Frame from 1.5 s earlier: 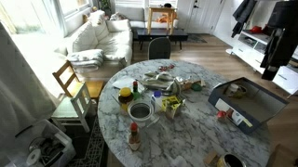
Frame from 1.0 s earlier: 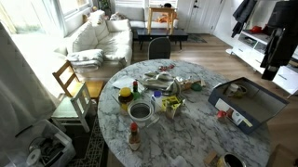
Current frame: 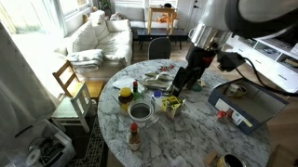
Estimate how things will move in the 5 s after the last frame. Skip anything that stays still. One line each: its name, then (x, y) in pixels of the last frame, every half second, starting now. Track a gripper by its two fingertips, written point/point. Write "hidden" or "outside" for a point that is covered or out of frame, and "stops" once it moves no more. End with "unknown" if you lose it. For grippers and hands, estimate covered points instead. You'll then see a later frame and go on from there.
clear plastic container: (142, 115) (142, 115) (142, 115) (141, 115) (140, 114) (140, 114) (138, 110) (140, 101) (152, 92) (184, 104) (199, 120)
open metal can: (142, 114) (142, 114) (142, 114) (141, 114) (141, 114) (140, 114) (138, 111) (140, 102) (152, 92) (185, 104) (199, 121)
gripper: (188, 89)/(176, 95) (181, 96)/(169, 103) (174, 94)/(159, 97) (164, 103)/(149, 105) (157, 109)/(143, 110) (152, 113)/(146, 113) (150, 108)/(149, 108) (151, 98)/(150, 98) (168, 87)/(167, 86) (203, 95)/(201, 96) (213, 117)/(211, 117)

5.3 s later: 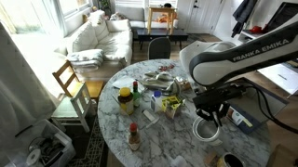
gripper: (221, 124)/(218, 125) (216, 113)/(201, 115) (218, 109)/(198, 105) (218, 109)/(198, 105) (226, 113)/(205, 113) (229, 113)/(208, 110) (235, 122)/(215, 114) (231, 134)/(213, 123) (230, 140)/(211, 128) (239, 153)/(216, 141) (235, 152)/(217, 140)

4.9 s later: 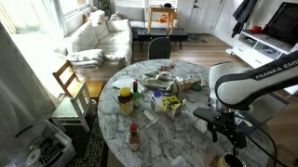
clear plastic container: (207, 126) (208, 123) (210, 121) (211, 119) (210, 120) (208, 121) (205, 121) (206, 120) (211, 121) (214, 118) (218, 115)
open metal can: (208, 126) (209, 124) (211, 122) (211, 120) (210, 120) (206, 121) (203, 121) (203, 120) (206, 123) (204, 126) (202, 130)
gripper: (236, 154)/(216, 142) (233, 146)/(219, 133) (234, 141)/(225, 128) (242, 137)/(234, 123) (233, 128)/(227, 114) (222, 131)/(220, 118) (219, 133)/(217, 120) (217, 130)/(215, 119) (227, 129)/(223, 118) (245, 120)/(237, 109) (244, 114)/(236, 104)

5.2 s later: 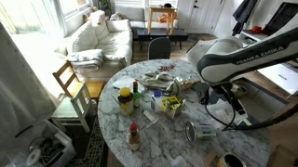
clear plastic container: (220, 114) (216, 109) (210, 108) (207, 110) (211, 113) (214, 114) (204, 100) (199, 96) (201, 102) (204, 108) (205, 111)
gripper: (243, 112)/(235, 102) (238, 107)/(231, 97) (226, 109)/(219, 99) (223, 108)/(215, 97) (223, 107)/(213, 96) (230, 109)/(218, 98) (213, 98)/(204, 85) (210, 97)/(200, 84) (217, 106)/(203, 94) (219, 113)/(205, 101) (217, 113)/(203, 101)

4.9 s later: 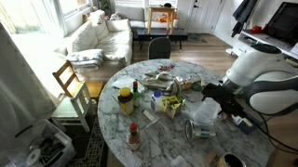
clear plastic container: (206, 113) (201, 108) (197, 103) (197, 109) (197, 114) (196, 113) (201, 114) (205, 115) (209, 116) (199, 110) (189, 109)
open metal can: (200, 130) (200, 131) (201, 133) (202, 136) (203, 139) (204, 141) (203, 139) (203, 139) (202, 138) (201, 134) (200, 133)
gripper: (218, 113)/(204, 101) (215, 108)/(200, 96) (210, 105)/(197, 90) (210, 106)/(200, 89) (209, 119)/(197, 104) (205, 115)/(193, 101) (209, 114)/(197, 102) (213, 113)/(200, 102) (211, 114)/(197, 105) (201, 114)/(187, 105) (190, 118)/(178, 107)

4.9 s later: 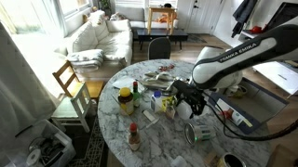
clear plastic container: (190, 109) (185, 109) (182, 113) (183, 116) (186, 116) (189, 115) (189, 115) (189, 115) (189, 115) (187, 111) (189, 109)
gripper: (191, 117)/(179, 107) (187, 118)/(175, 106) (184, 122)/(172, 110) (183, 124)/(171, 111) (186, 115)/(174, 103) (207, 111)/(194, 99) (220, 114)/(207, 102) (215, 117)/(205, 106) (205, 118)/(199, 111) (200, 112)/(199, 111) (203, 107)/(203, 107)

